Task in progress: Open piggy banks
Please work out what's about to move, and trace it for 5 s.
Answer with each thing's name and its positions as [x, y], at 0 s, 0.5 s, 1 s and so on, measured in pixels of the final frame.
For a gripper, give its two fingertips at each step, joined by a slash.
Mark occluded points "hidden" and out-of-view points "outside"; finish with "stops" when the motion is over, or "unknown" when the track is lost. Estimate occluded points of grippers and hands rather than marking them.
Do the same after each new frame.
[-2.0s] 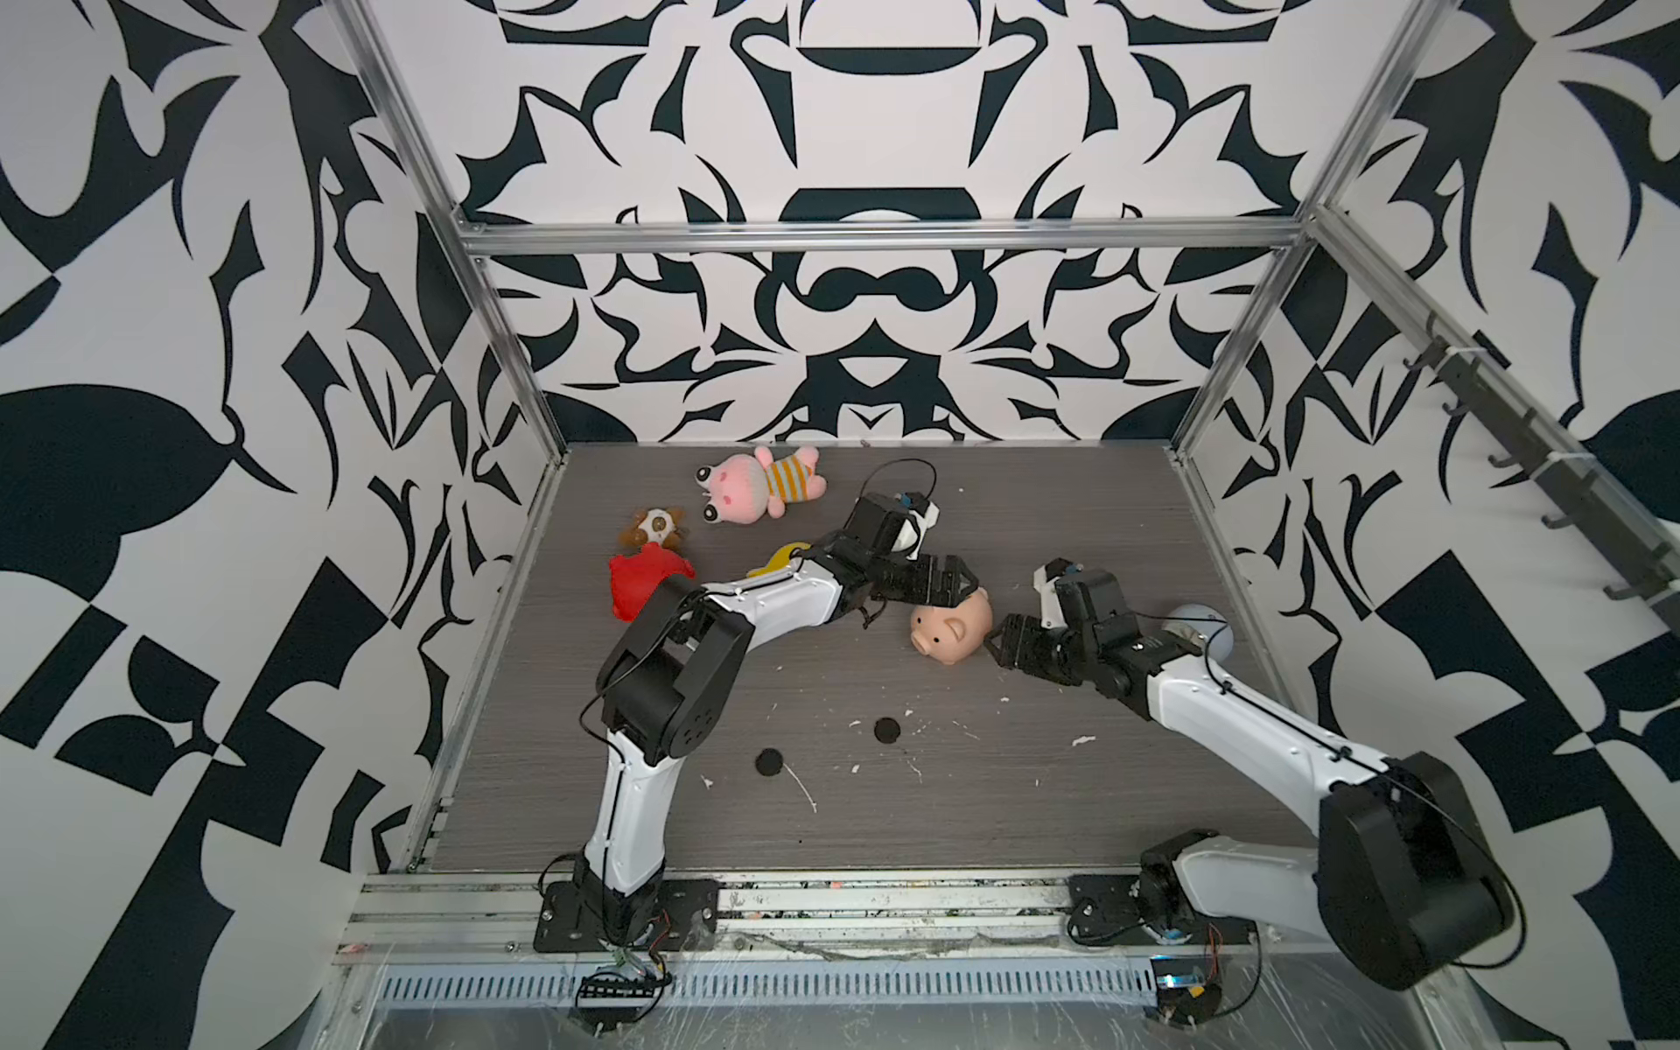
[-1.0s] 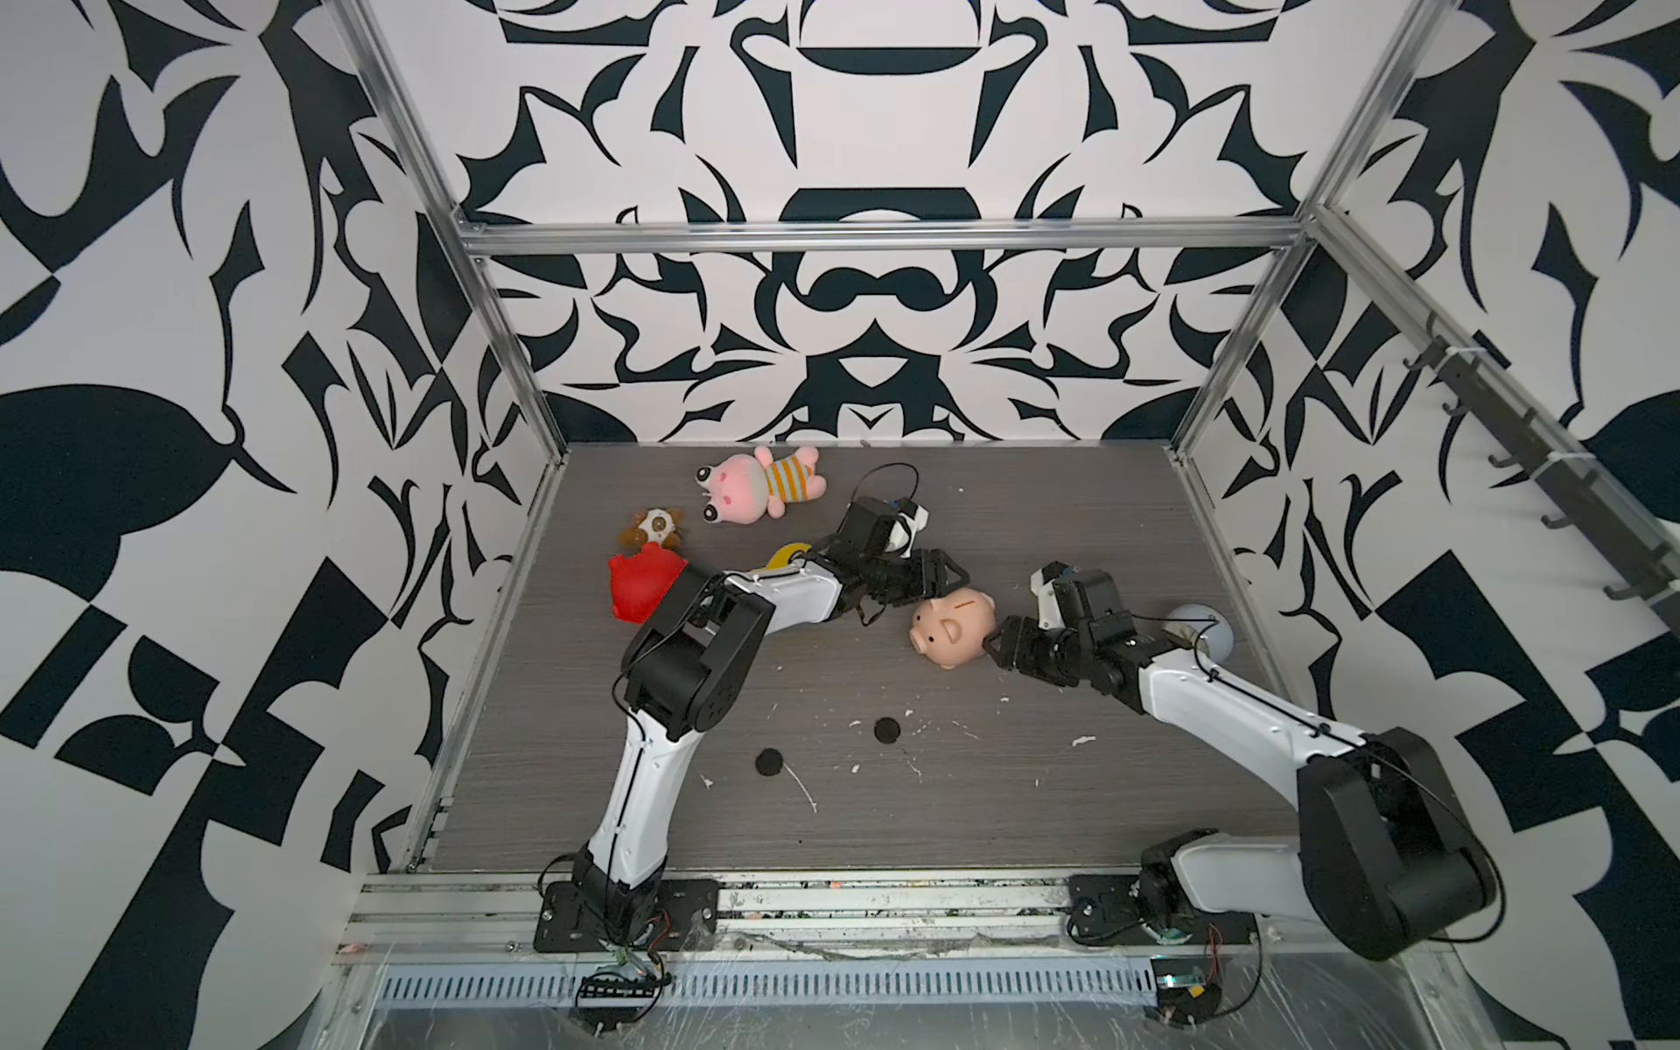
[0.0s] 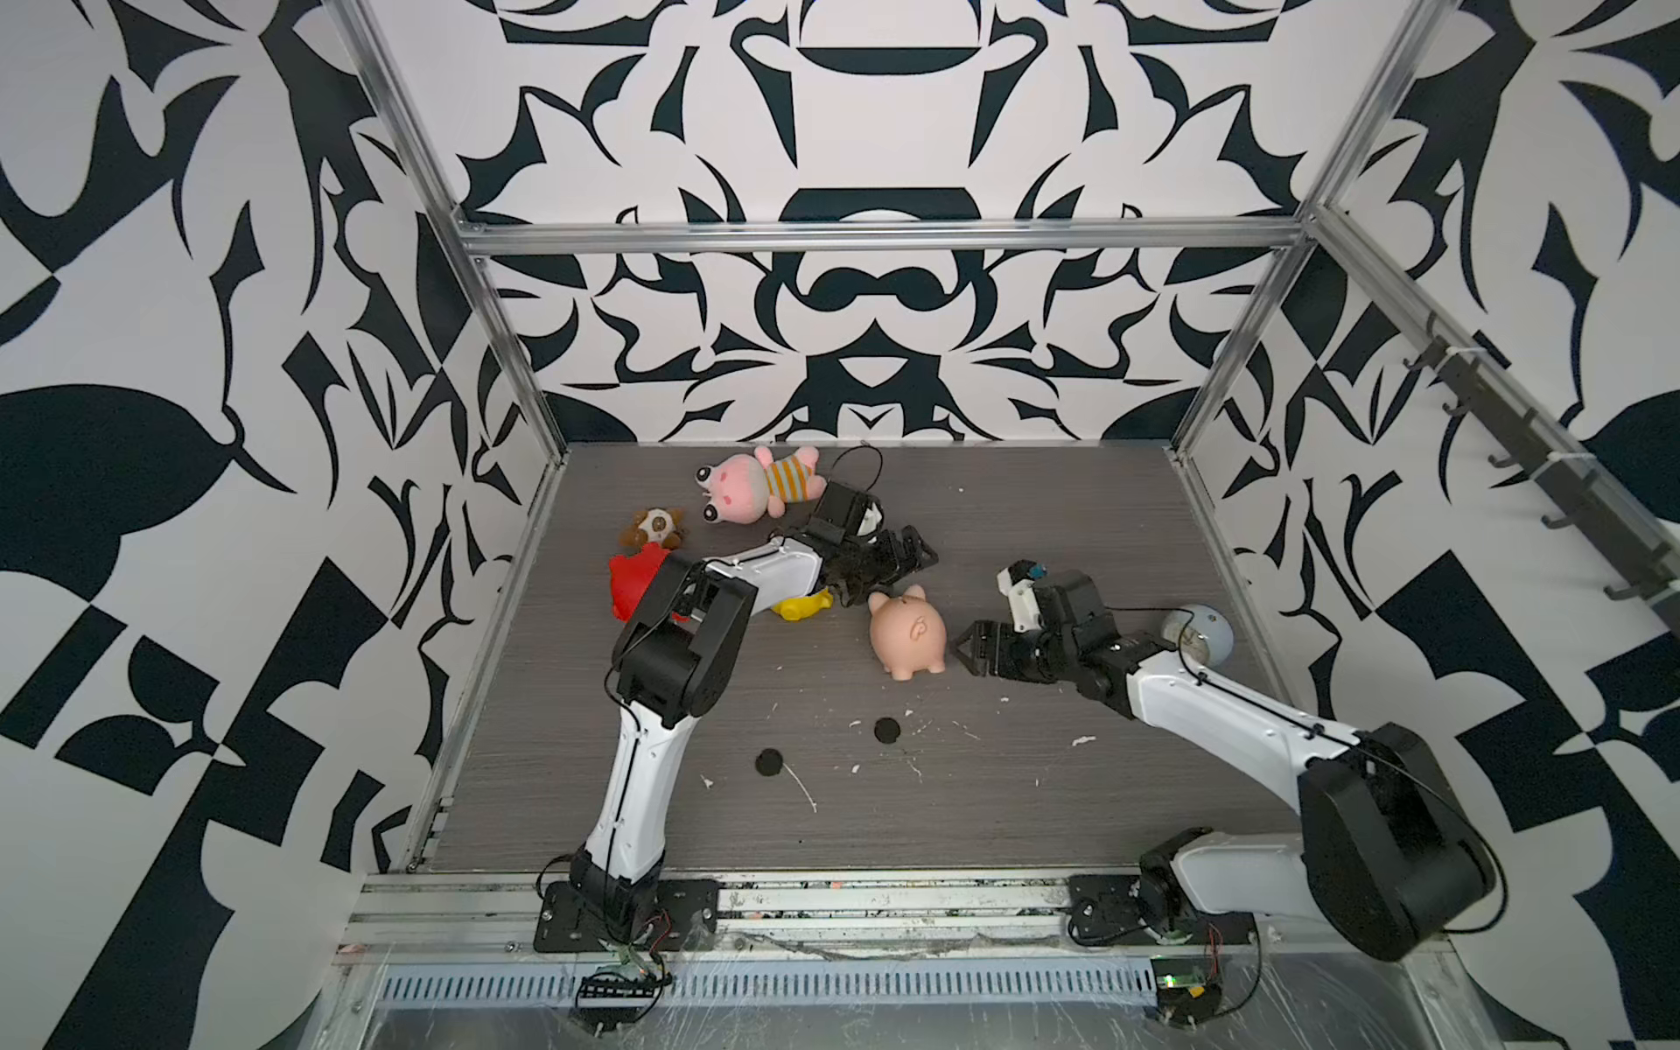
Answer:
pink piggy bank: [906, 630] [906, 630] [906, 630] [899, 625] [885, 617] [880, 608] [885, 605] [886, 597] [886, 598] [893, 604] [904, 610]
left gripper: [932, 562]/[916, 533] [929, 533]/[908, 501] [942, 551]/[921, 520] [942, 559]/[921, 528] [932, 559]/[911, 528] [918, 554]/[903, 517] [915, 556]/[901, 517] [912, 544]/[899, 505] [883, 557]/[893, 525] [864, 578]/[893, 544] [857, 597]/[899, 553]
right gripper: [955, 656]/[958, 640] [929, 659]/[932, 643] [919, 719]/[924, 703] [913, 680]/[920, 665] [892, 651]/[903, 638] [884, 629]/[894, 615] [896, 622]/[905, 607] [904, 607]/[910, 593] [928, 591]/[932, 576] [938, 593]/[942, 581] [935, 611]/[941, 600]

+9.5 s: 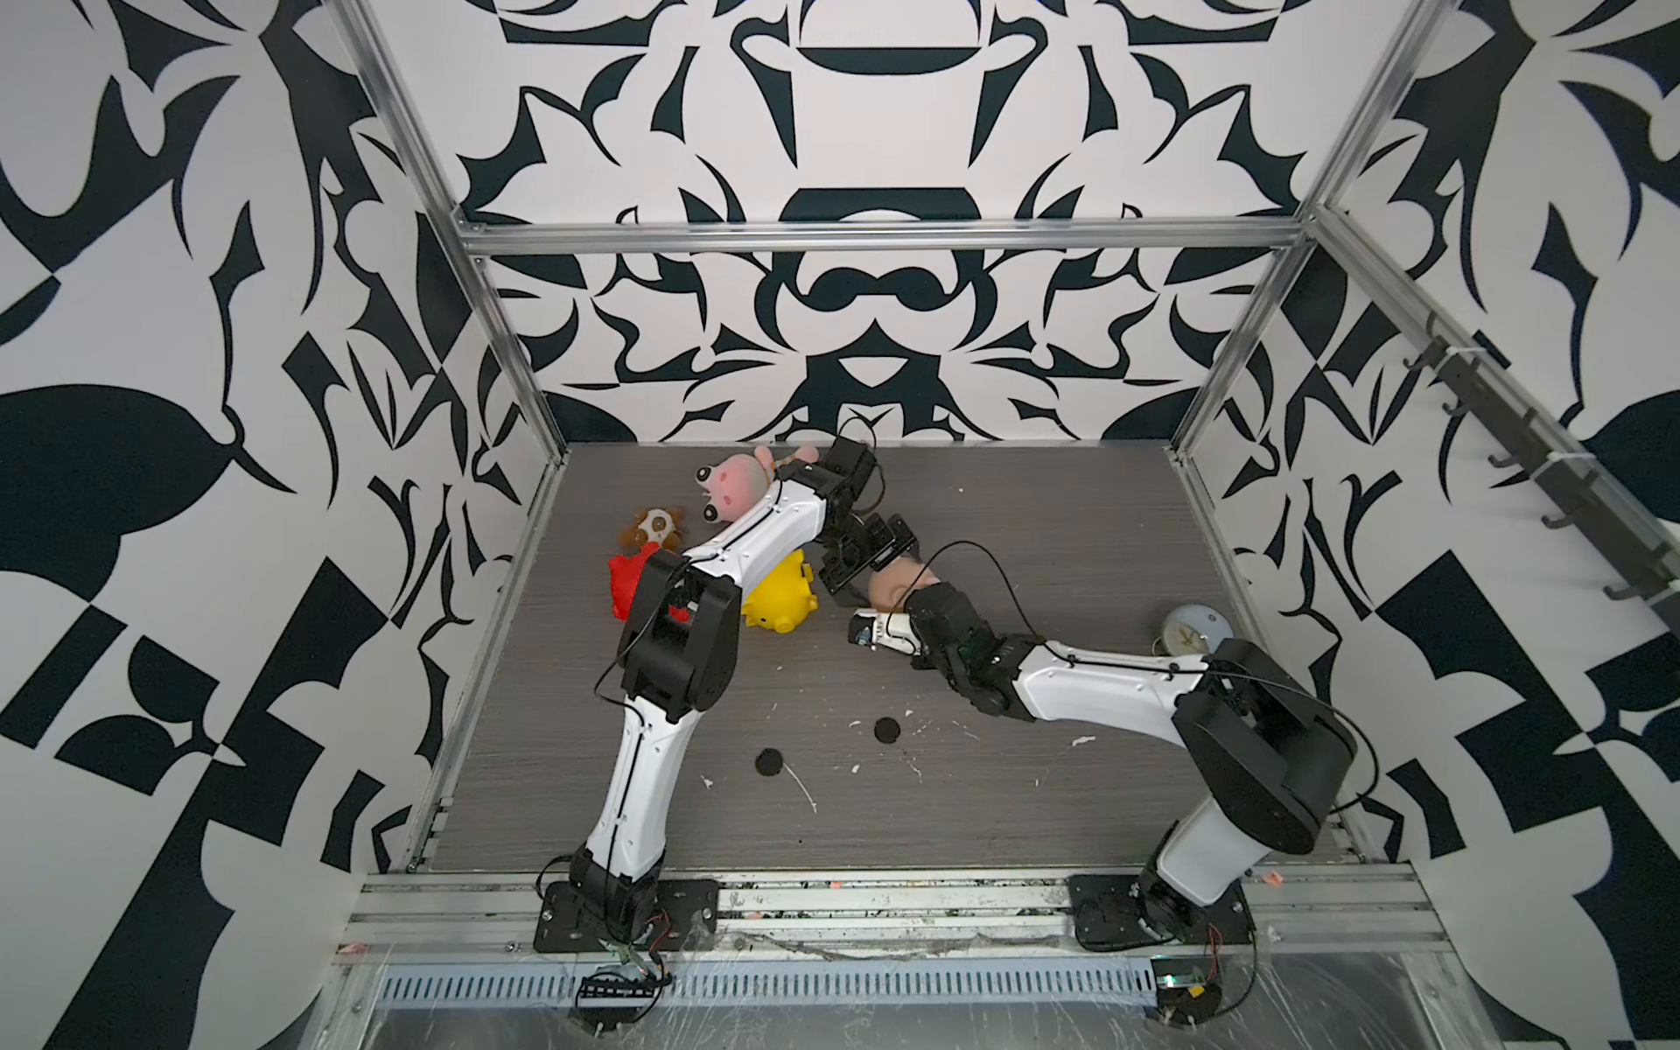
right gripper: [906, 612]/[911, 601] [919, 615]/[924, 604] [932, 619]/[937, 606] [945, 622]/[950, 609] [937, 619]/[943, 616] [930, 616]/[935, 622] [924, 611]/[930, 619] [921, 607]/[927, 608] stops

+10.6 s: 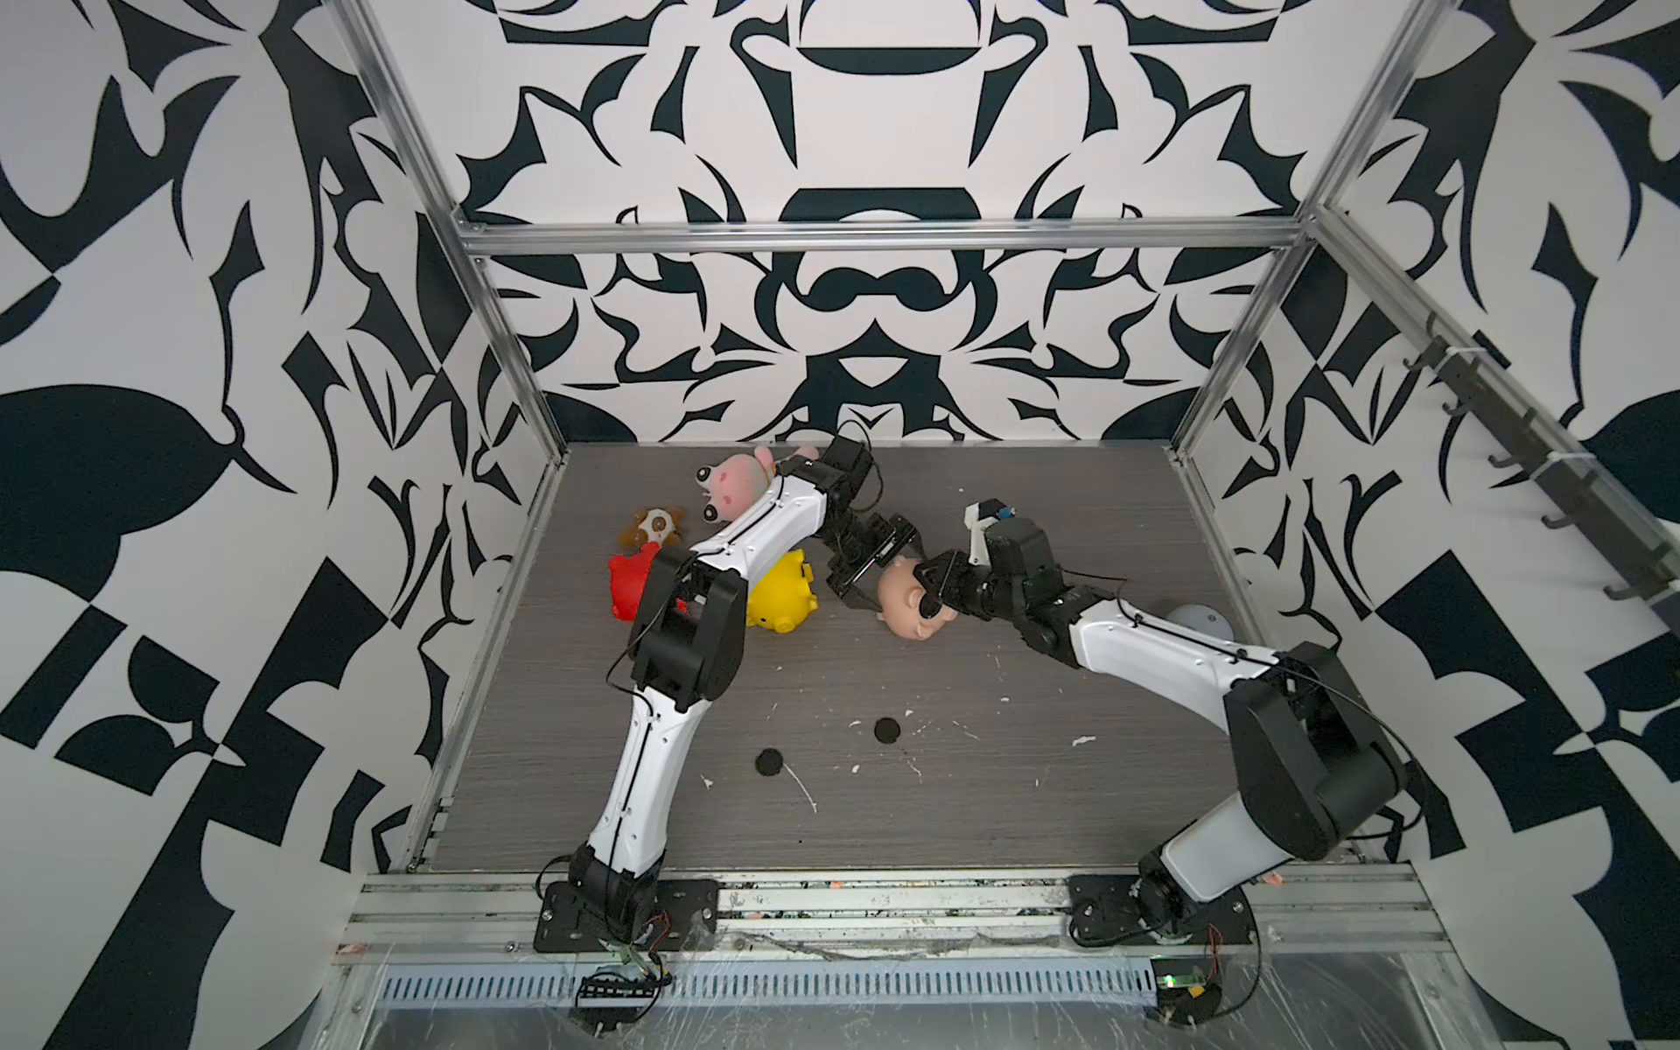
right gripper: [916, 577]/[924, 564] [921, 587]/[929, 576] [926, 599]/[934, 589] [931, 610]/[939, 602] [927, 605]/[935, 597] [921, 598]/[929, 588] [913, 604]/[922, 592] [904, 615]/[914, 602] [913, 609]/[922, 593] [934, 599]/[937, 580] [931, 613]/[937, 601]

